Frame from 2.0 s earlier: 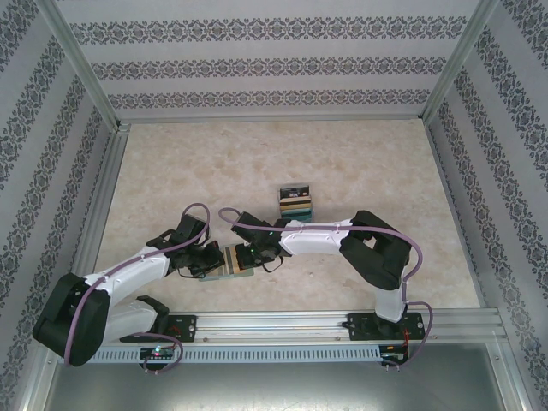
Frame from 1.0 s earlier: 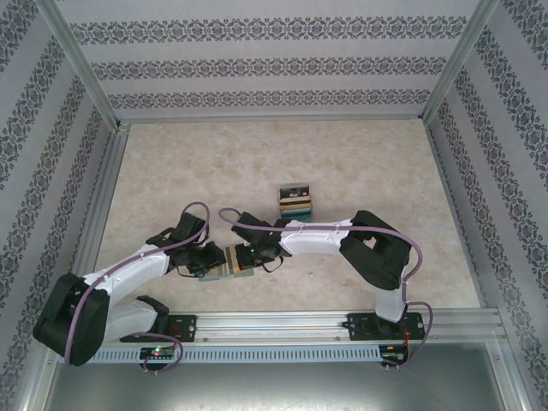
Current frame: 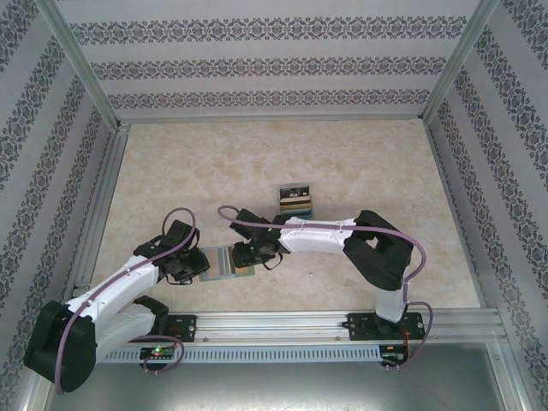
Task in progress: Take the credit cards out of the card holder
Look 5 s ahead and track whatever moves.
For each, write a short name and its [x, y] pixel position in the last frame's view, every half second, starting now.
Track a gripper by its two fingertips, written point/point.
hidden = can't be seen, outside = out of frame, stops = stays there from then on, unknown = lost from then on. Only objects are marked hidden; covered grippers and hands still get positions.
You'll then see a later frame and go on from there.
orange card with black stripe: [239, 259] [238, 259] [237, 259] [235, 259] [234, 259] [233, 259] [233, 259] [233, 259] [233, 259] [232, 259] [227, 259]
robot's left gripper: [200, 268]/[205, 265] [201, 270]/[205, 267] [202, 270]/[206, 267] [202, 270]/[206, 267] [206, 259]/[211, 256] [203, 253]/[208, 251] [217, 257]/[219, 256] [221, 258]/[223, 257] [221, 261]/[223, 259] [223, 261]/[224, 260] [216, 260]/[216, 260]

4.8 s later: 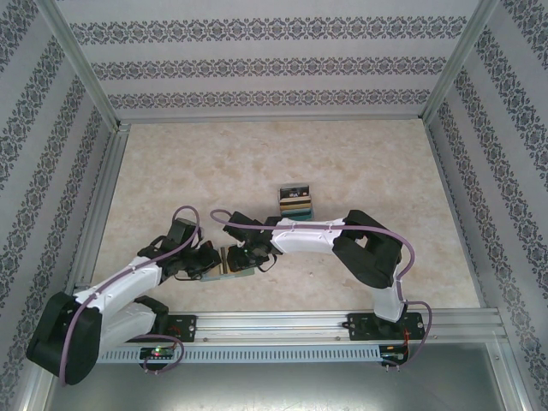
orange card with black stripe: [230, 259] [222, 259] [213, 256] [220, 241] [225, 233] [228, 228] [231, 222] [241, 219] [251, 217] [279, 207] hidden
robot's left gripper: [220, 260]/[220, 260] [210, 260]/[211, 260] [205, 254]/[205, 254] [213, 239]/[213, 238] [219, 227]/[220, 227] [222, 222]/[222, 222] [222, 223]/[222, 222] [219, 227]/[223, 220] [213, 228]/[227, 213] [209, 215]/[226, 204] [208, 215]/[226, 204]
robot's right gripper: [232, 265]/[241, 262] [232, 264]/[241, 262] [233, 260]/[243, 257] [235, 226]/[245, 226] [242, 222]/[249, 224] [237, 213]/[242, 217] [236, 215]/[238, 217] [237, 213]/[237, 214] [256, 207]/[256, 207] [288, 200]/[288, 200] [298, 200]/[298, 199]

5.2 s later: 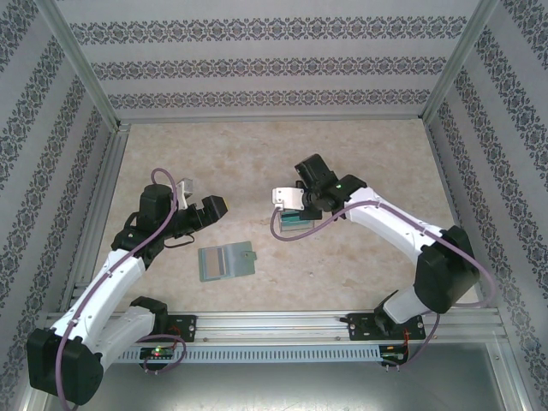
robot's left gripper: [207, 216]/[226, 205] [207, 216]/[226, 206] [207, 216]/[226, 206] [207, 216]/[226, 206] [207, 217]/[226, 206] [207, 217]/[226, 206] [199, 239]/[219, 226] [202, 257]/[219, 244] [206, 262]/[222, 249] stops
robot's right gripper: [297, 200]/[297, 199] [293, 199]/[293, 198] [291, 201]/[291, 200] [291, 202]/[291, 200] [293, 196]/[293, 190] [292, 185]/[294, 178] [270, 199]/[275, 195] [247, 241]/[253, 238] [250, 257]/[258, 255] stops

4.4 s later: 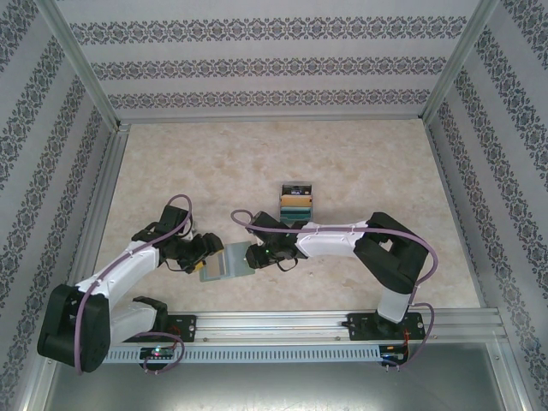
robot's left gripper: [206, 261]/[221, 249] [205, 262]/[220, 250] [210, 261]/[224, 248] [213, 258]/[228, 245] [216, 257]/[232, 243] [206, 254]/[224, 241] [208, 257]/[226, 244] [208, 258]/[226, 245] [214, 257]/[230, 243] [212, 256]/[229, 242] [206, 260]/[224, 247]

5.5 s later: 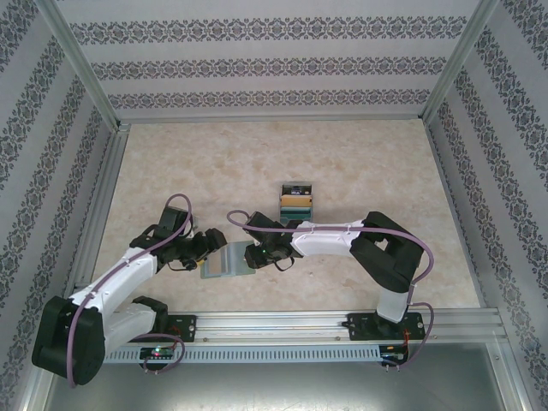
robot's left gripper: [207, 256]/[225, 243] [209, 259]/[226, 245] [214, 258]/[231, 244] [216, 257]/[235, 240] [220, 253]/[237, 238] [231, 251]/[248, 237] [223, 243]/[240, 230] [208, 250]/[213, 246] [207, 255]/[207, 255] [207, 263]/[207, 263] [208, 263]/[208, 263]
robot's right gripper: [249, 259]/[256, 256] [249, 259]/[256, 256] [249, 259]/[256, 257] [249, 259]/[256, 257] [249, 259]/[255, 256] [249, 259]/[257, 257] [258, 260]/[265, 258] [232, 248]/[238, 247] [227, 253]/[232, 253] stops

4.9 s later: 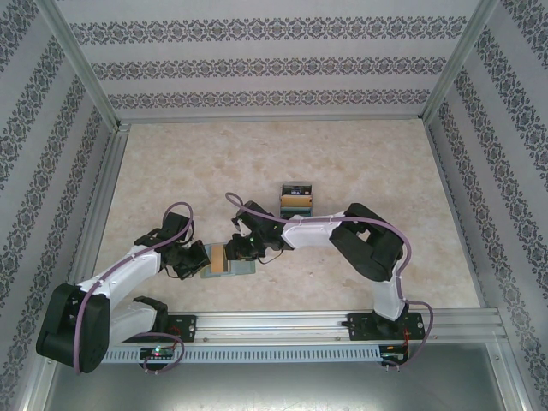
orange card with black stripe: [220, 259] [222, 258] [224, 258] [226, 257] [228, 257] [230, 256] [236, 254] [242, 253] [252, 243] [277, 202] [292, 197]
robot's left gripper: [208, 263]/[208, 263] [208, 263]/[208, 263] [207, 264]/[208, 263] [207, 263]/[207, 263] [206, 263]/[208, 261] [220, 253]/[220, 253] [222, 256]/[222, 256] [221, 256]/[221, 256] [219, 255]/[220, 255] [215, 232]/[231, 222] [206, 231]/[229, 218]
robot's right gripper: [226, 255]/[231, 255] [227, 256]/[228, 256] [233, 255]/[234, 255] [237, 253]/[238, 253] [241, 252]/[241, 252] [240, 251]/[240, 251] [235, 250]/[238, 251] [240, 250]/[240, 250] [257, 242]/[258, 242] [281, 198]/[282, 198] [302, 189]/[302, 189]

